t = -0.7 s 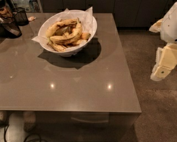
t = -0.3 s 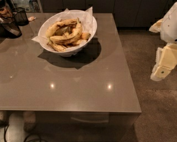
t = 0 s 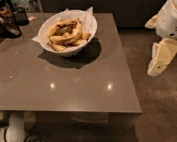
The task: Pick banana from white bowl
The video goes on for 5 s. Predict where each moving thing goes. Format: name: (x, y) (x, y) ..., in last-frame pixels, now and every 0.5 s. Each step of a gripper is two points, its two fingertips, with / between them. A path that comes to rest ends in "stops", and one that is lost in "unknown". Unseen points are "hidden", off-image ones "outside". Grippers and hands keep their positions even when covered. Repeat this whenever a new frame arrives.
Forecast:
robot gripper: (152, 74)/(147, 26) (143, 64)/(134, 20) (137, 59)/(127, 16) (129, 53)/(118, 12) (114, 42)/(99, 4) (109, 40)/(95, 2) (103, 39)/(89, 5) (95, 38)/(84, 9) (87, 37)/(78, 13) (84, 36)/(75, 14) (82, 37)/(73, 18)

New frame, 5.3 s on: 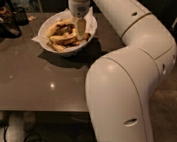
spotted yellow banana: (70, 36) (70, 36) (70, 36) (70, 36) (70, 36) (70, 36) (69, 36) (72, 34) (77, 30) (77, 33) (79, 39)
robot gripper: (80, 39)/(73, 23) (79, 41)/(73, 26) (78, 42)/(71, 28) (76, 43)/(70, 29) (75, 44)/(70, 31) (75, 44)/(70, 33) (74, 42)/(71, 34) (76, 41)/(73, 33) (80, 39)/(77, 29) (80, 42)/(77, 33) (82, 48)/(80, 39)

